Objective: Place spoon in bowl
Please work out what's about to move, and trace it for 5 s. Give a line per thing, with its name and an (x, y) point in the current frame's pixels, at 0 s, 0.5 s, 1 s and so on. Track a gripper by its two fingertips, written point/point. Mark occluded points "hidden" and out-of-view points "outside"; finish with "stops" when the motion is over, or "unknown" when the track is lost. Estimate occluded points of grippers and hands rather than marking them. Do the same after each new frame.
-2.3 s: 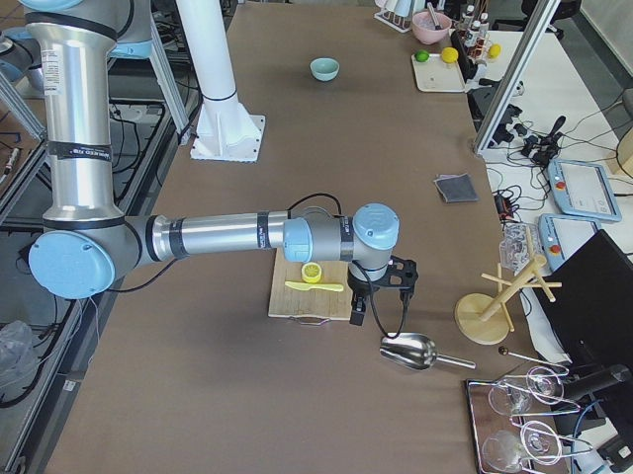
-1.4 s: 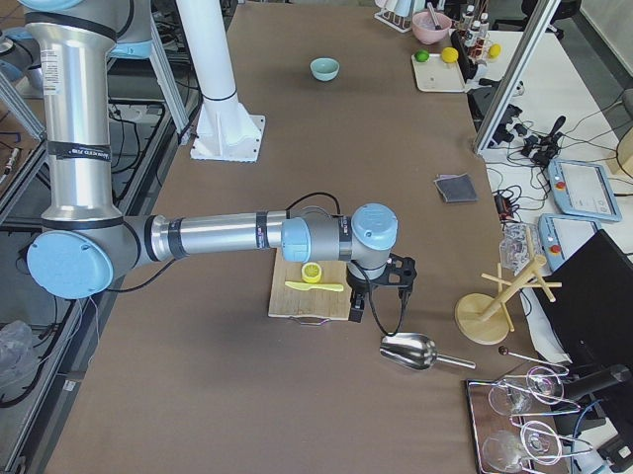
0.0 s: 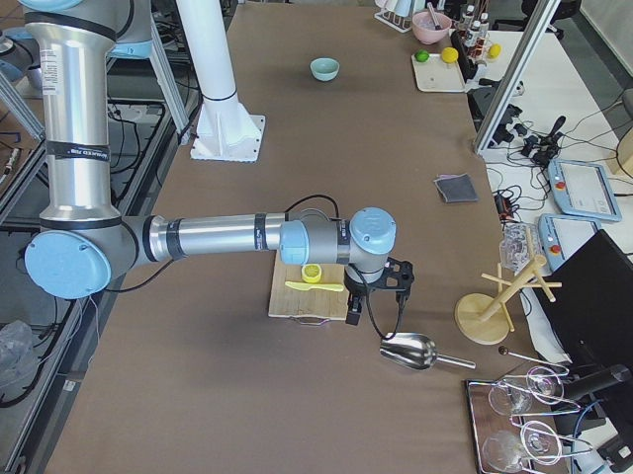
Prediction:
pale green bowl: (324, 69) (324, 69) (324, 69) (324, 69) (324, 69) (324, 69) (324, 69) (326, 69) (328, 70) (333, 76) (343, 95)
robot's left gripper: outside outside outside (358, 7)/(352, 13) (351, 33)/(347, 37) (339, 57)/(337, 60) (332, 63)/(330, 68) (328, 70)/(326, 73) (327, 72)/(327, 72) (339, 78)/(339, 78) (358, 90)/(358, 90)
robot's right gripper: (358, 286)/(352, 318) (358, 286)/(352, 319) (361, 282)/(355, 314) (372, 245)/(373, 275) (369, 228)/(370, 258) (366, 229)/(368, 259) (365, 230)/(367, 260) (364, 229)/(365, 258) (363, 225)/(364, 254) (363, 215)/(363, 243) (363, 203)/(361, 228)

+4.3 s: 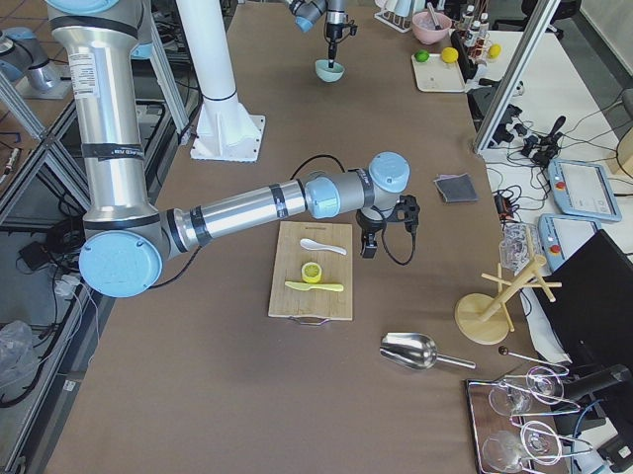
pale green bowl: (329, 70) (340, 89) (351, 108) (361, 127) stops
robot's left gripper: (332, 75)/(332, 75) (355, 85)/(355, 85) (359, 109)/(359, 109) (356, 125)/(356, 125) (354, 125)/(355, 127) (360, 110)/(362, 118) (372, 98)/(374, 106) stops
robot's right gripper: (362, 220)/(363, 248) (363, 205)/(362, 230) (362, 205)/(359, 229) (361, 209)/(358, 233) (360, 210)/(357, 233) (356, 217)/(354, 239) (350, 227)/(347, 248) (340, 234)/(336, 255) (334, 235)/(330, 256) (334, 236)/(330, 258) (332, 242)/(329, 258)

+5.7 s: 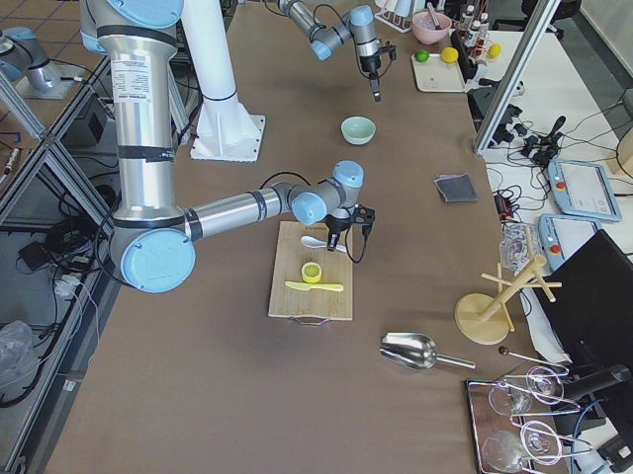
white spoon: (322, 244) (338, 210) (354, 177) (367, 149) (371, 133) (372, 124) (368, 124) (364, 124) hidden hidden hidden
robot's left gripper: (373, 96)/(374, 105) (378, 91)/(378, 100) (395, 67)/(390, 78) (395, 50)/(393, 60) (393, 39)/(391, 50) (394, 37)/(392, 48) (394, 38)/(392, 48) (394, 39)/(393, 50) (394, 39)/(393, 50) (394, 25)/(391, 35) outside/(387, 1)
robot's right gripper: (331, 245)/(330, 249) (340, 217)/(339, 221) (362, 178)/(362, 182) (380, 145)/(380, 149) (385, 130)/(385, 133) (377, 121)/(377, 124) (373, 121)/(373, 124) (371, 123)/(371, 126) (372, 112)/(373, 126) (372, 113)/(373, 130) (370, 169)/(376, 190)

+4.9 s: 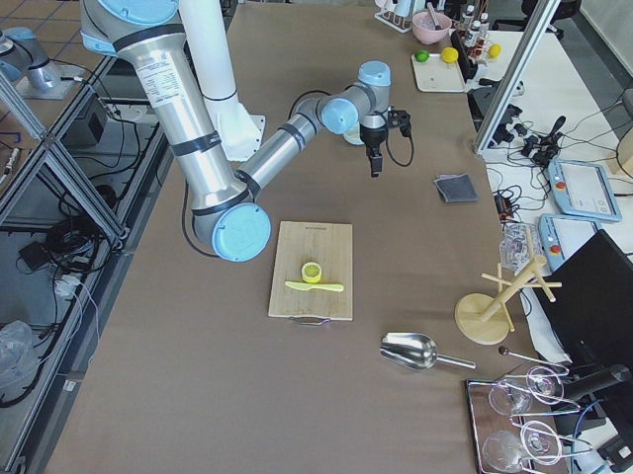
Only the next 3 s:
robot's left gripper: outside/(389, 7) outside outside stops
robot's right gripper: (370, 155)/(375, 175) (374, 212)/(381, 237) (378, 261)/(384, 293) (376, 276)/(381, 308) (368, 290)/(372, 322) stops

